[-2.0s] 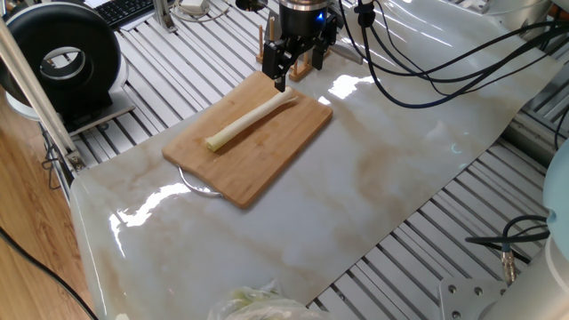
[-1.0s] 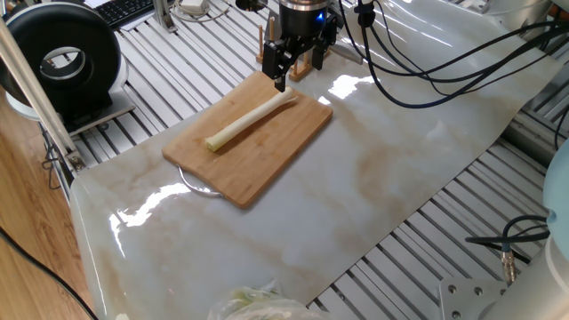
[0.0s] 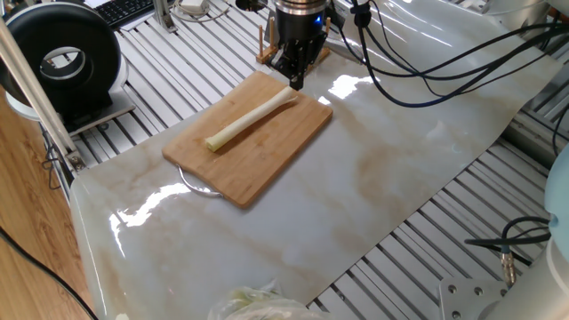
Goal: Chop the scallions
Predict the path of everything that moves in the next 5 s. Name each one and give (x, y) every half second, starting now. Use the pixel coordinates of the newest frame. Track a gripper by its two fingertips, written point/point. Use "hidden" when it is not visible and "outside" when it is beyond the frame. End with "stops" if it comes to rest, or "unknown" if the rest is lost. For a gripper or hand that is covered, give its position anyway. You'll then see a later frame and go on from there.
gripper: (296, 89)/(297, 88) (295, 90)/(296, 89) (294, 96)/(294, 96) (296, 99)/(296, 98) (297, 98)/(297, 98) (293, 100)/(294, 100) (288, 103)/(288, 103) (282, 108)/(282, 108) stops

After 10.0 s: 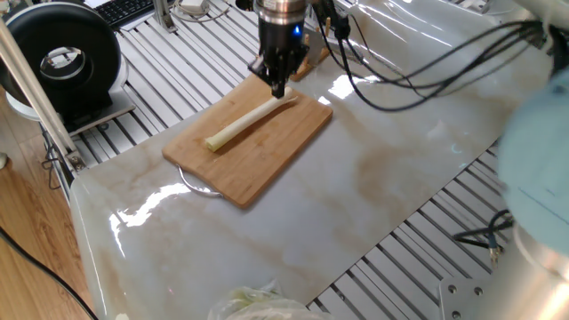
gripper: (277, 97)/(277, 96) (272, 70)/(272, 70) (270, 55)/(271, 54) (276, 53)/(276, 53) (275, 54)/(275, 53) (275, 47)/(279, 46) (289, 34)/(293, 32) (289, 29)/(296, 26) (288, 31)/(294, 28) (287, 36)/(293, 32) (300, 29)/(306, 25)

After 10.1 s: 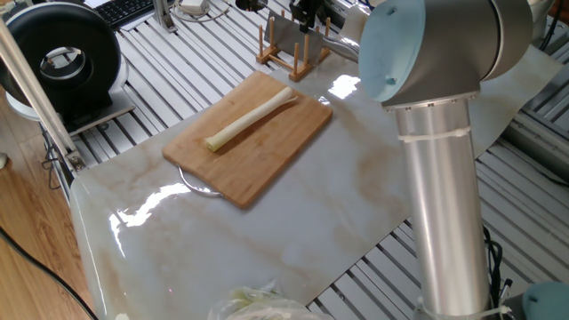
gripper: (300, 33)/(307, 28) (298, 34)/(305, 29) (298, 35)/(304, 31) (297, 36)/(303, 32) (296, 38)/(302, 34) (297, 40)/(303, 37) (297, 42)/(303, 39) (296, 43)/(302, 40) (299, 44)/(304, 41) stops

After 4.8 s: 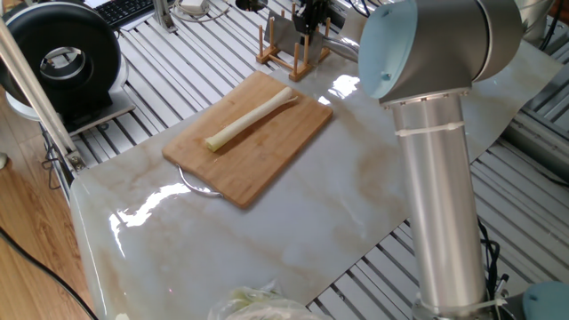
steel cleaver: (306, 42) (306, 42) (306, 42) (306, 42) (306, 42) (306, 42) (306, 41) (306, 39) (306, 37) (306, 35) (306, 26)
gripper: (301, 46)/(306, 42) (300, 46)/(306, 42) (299, 46)/(304, 43) (299, 47)/(304, 44) (300, 46)/(305, 43) (300, 45)/(305, 43) (301, 45)/(305, 42) (300, 44)/(304, 41) (302, 42)/(302, 42) (301, 39)/(301, 39) (302, 32)/(302, 31)

